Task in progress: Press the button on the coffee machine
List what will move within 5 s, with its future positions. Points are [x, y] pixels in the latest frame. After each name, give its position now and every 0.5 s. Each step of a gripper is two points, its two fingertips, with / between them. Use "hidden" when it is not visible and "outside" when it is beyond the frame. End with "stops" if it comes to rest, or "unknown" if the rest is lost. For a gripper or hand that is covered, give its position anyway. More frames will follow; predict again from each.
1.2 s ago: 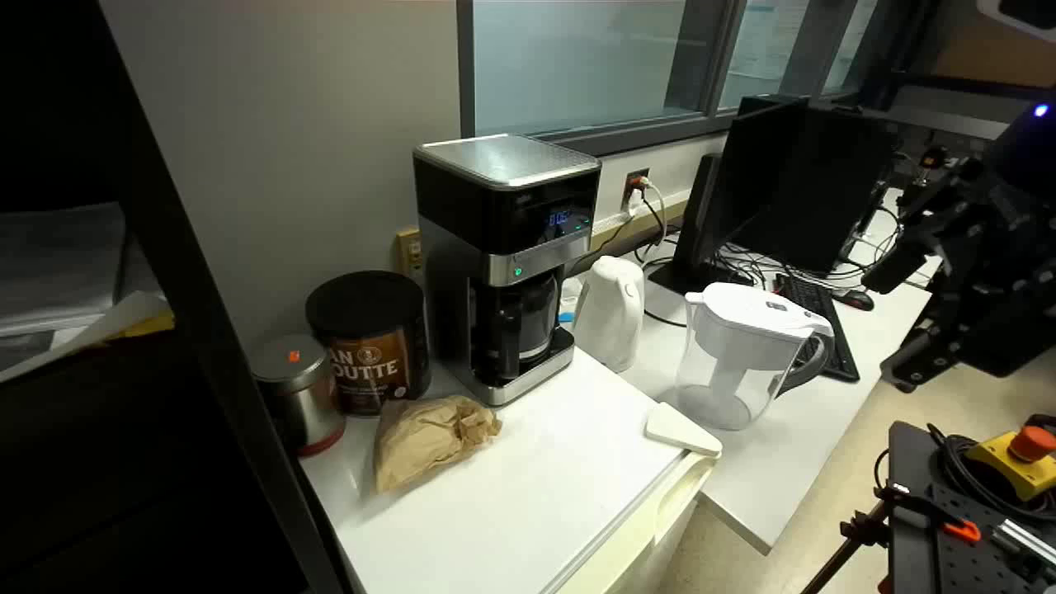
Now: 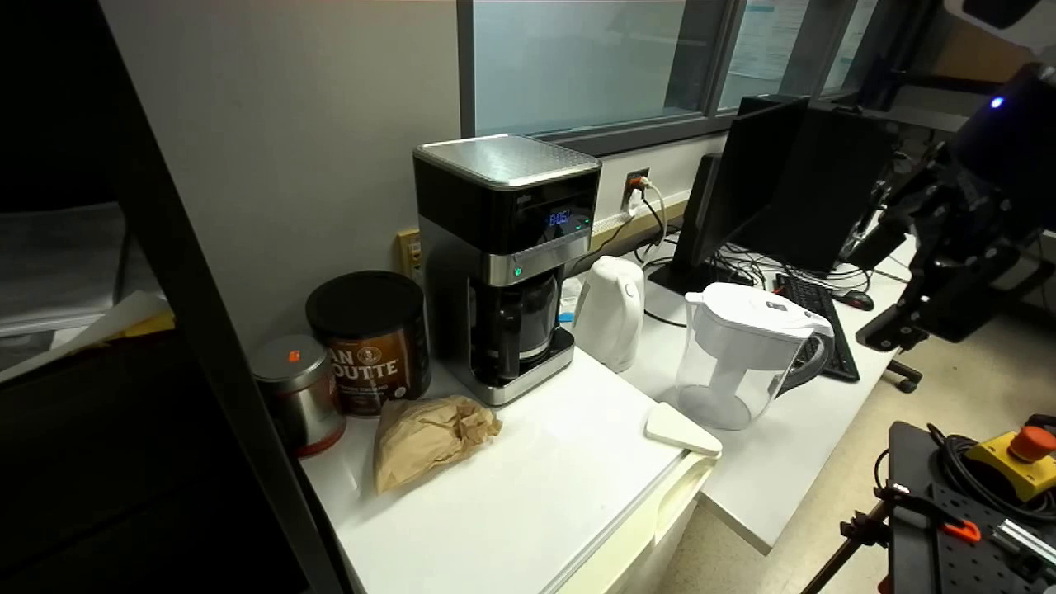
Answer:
black two-finger gripper: [850, 259]/[863, 337] [804, 248]/[816, 302] [758, 238]/[768, 267] [712, 228]/[722, 234] [672, 229]/[680, 234] [642, 235]/[650, 240] [617, 233]/[625, 238] [603, 236]/[611, 241] [589, 239]/[596, 243] [580, 241]/[587, 246] [578, 240]/[585, 245]

